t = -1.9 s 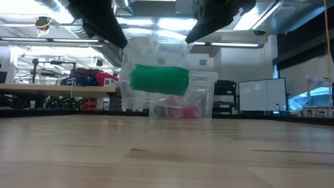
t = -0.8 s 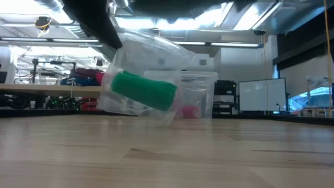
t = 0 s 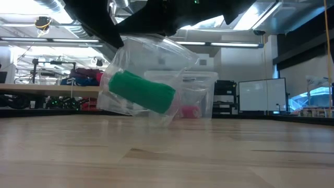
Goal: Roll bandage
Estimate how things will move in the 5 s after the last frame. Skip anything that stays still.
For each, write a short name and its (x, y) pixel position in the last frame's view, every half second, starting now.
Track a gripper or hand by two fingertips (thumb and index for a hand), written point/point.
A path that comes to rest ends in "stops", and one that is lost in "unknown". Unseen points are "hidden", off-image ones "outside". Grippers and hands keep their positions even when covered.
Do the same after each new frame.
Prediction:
clear zip bag with green bandage roll: (144, 79) (144, 80) (165, 84) (174, 85) (176, 86) (185, 89) (195, 92) (196, 91) (194, 90) (194, 90) (197, 91)
robot's left gripper: (123, 47)/(123, 47) (122, 47)/(122, 47) (121, 47)/(121, 47) (137, 45)/(137, 42) (144, 44)/(145, 41) (144, 46)/(144, 46) (134, 55)/(134, 55) (151, 42)/(151, 41) (169, 66)/(171, 67) (172, 64)/(172, 64) (166, 67)/(166, 67)
robot's right gripper: (118, 31)/(119, 34) (121, 36)/(122, 37) (148, 46)/(148, 47) (147, 44)/(147, 45) (147, 44)/(147, 44) (148, 45)/(147, 46) (171, 62)/(170, 62) (176, 60)/(175, 60) (175, 60)/(175, 60) (176, 60)/(175, 60) (204, 64)/(203, 65)

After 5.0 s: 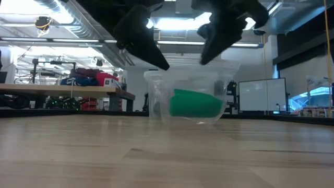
clear zip bag with green bandage roll: (197, 91) (216, 95) (206, 92) (197, 90) (197, 90) (189, 95) (191, 99) (205, 113) stops
robot's left gripper: (166, 67)/(166, 67) (164, 70)/(164, 70) (184, 43)/(187, 42) (192, 62)/(195, 61) (194, 58)/(194, 58) (179, 74)/(179, 74) (177, 53)/(178, 53) (154, 41)/(155, 42) (139, 57)/(142, 57) (135, 66)/(139, 64) (140, 74)/(145, 71)
robot's right gripper: (204, 64)/(203, 65) (226, 71)/(225, 71) (210, 62)/(209, 62) (207, 60)/(206, 60) (207, 60)/(206, 60) (228, 70)/(226, 70) (226, 56)/(220, 56) (193, 48)/(193, 48) (215, 75)/(219, 76) (213, 73)/(217, 79) (212, 74)/(217, 82)

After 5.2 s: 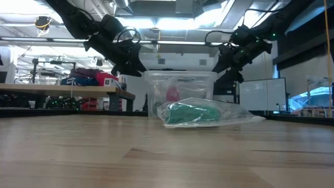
clear lid with black handle: (181, 75) (177, 74) (175, 74) (174, 74) (174, 73) (174, 71) (175, 69) (178, 65) (178, 60) (178, 50) (185, 45)
robot's left gripper: (140, 74)/(145, 72) (142, 75)/(147, 71) (141, 77)/(145, 73) (138, 76)/(143, 73) (142, 75)/(147, 71) (143, 75)/(147, 71) (143, 75)/(147, 71) (143, 75)/(147, 71) (145, 72)/(149, 68) (139, 43)/(142, 38) (136, 42)/(140, 38)
robot's right gripper: (211, 76)/(216, 83) (209, 73)/(214, 82) (206, 72)/(211, 81) (206, 72)/(211, 81) (205, 70)/(211, 80) (205, 65)/(211, 75) (204, 60)/(209, 71) (199, 50)/(202, 63) (199, 57)/(200, 61) (200, 51)/(200, 53) (201, 40)/(201, 42)

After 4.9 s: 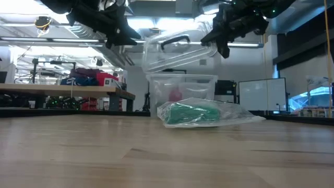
clear zip bag with green bandage roll: (205, 113) (205, 113) (205, 113) (205, 113) (205, 113) (205, 113) (205, 113) (202, 112) (198, 109) (194, 106) (194, 108)
clear lid with black handle: (180, 47) (204, 35) (242, 42) (264, 71) (275, 87) (275, 101) (272, 115) (271, 121) stops
robot's left gripper: (136, 42)/(140, 37) (137, 43)/(140, 38) (140, 40)/(142, 35) (142, 38)/(143, 33) (142, 41)/(144, 36) (153, 52)/(152, 46) (163, 86)/(164, 81) (163, 95)/(165, 92) (168, 109)/(170, 108) (168, 119)/(172, 118) (168, 119)/(172, 117)
robot's right gripper: (201, 42)/(201, 44) (213, 25)/(212, 28) (278, 23)/(277, 25) (297, 60)/(296, 59) (302, 70)/(298, 67) (301, 66)/(286, 68) (275, 94)/(251, 93) (252, 132)/(236, 122) (247, 115)/(232, 106) (230, 96)/(216, 87) (234, 89)/(215, 81)

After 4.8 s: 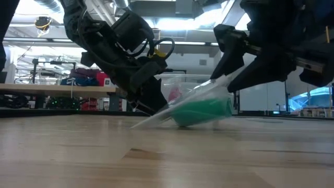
clear zip bag with green bandage roll: (193, 105) (195, 112) (192, 112) (196, 102) (193, 77) (188, 48) (183, 66) (187, 86) (188, 92) (188, 95) (187, 96)
human hand: outside outside outside outside outside (9, 79)/(12, 78) (28, 75)/(31, 77) outside (51, 82)/(55, 84) (48, 80)/(52, 81) outside
robot's left gripper: (168, 119)/(172, 117) (168, 119)/(172, 117) (168, 119)/(172, 117) (162, 107)/(165, 105) (145, 31)/(148, 30) (136, 38)/(140, 39) (134, 46)/(139, 47) stops
robot's right gripper: (228, 91)/(213, 83) (250, 103)/(219, 89) (218, 121)/(197, 99) (202, 97)/(201, 96) (197, 18)/(197, 18) (193, 25)/(193, 25) (180, 47)/(180, 47) (184, 77)/(185, 77) (186, 80)/(187, 79) (176, 57)/(180, 56) (182, 84)/(184, 82)

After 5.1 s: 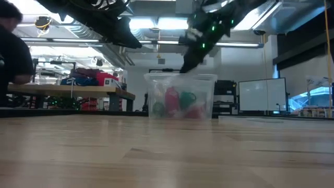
clear lid with black handle: (271, 121) (271, 121) (271, 121) (270, 121) (267, 122) (262, 123) (256, 124) (249, 124) (240, 123) (227, 122) (220, 120)
robot's left gripper: (136, 46)/(140, 46) (138, 49)/(141, 49) (146, 69)/(148, 68) (149, 80)/(151, 78) (148, 79)/(146, 78) (154, 81)/(151, 79) (153, 84)/(151, 80) (153, 84)/(152, 80) (153, 84)/(152, 80) stops
robot's right gripper: (180, 76)/(182, 74) (211, 45)/(211, 50) (256, 99)/(258, 102) (248, 108)/(249, 110) (233, 119)/(231, 123) (245, 85)/(234, 91) (253, 93)/(249, 102) (246, 112)/(247, 117) (239, 128)/(240, 128) (242, 134)/(242, 134) (248, 132)/(248, 132)

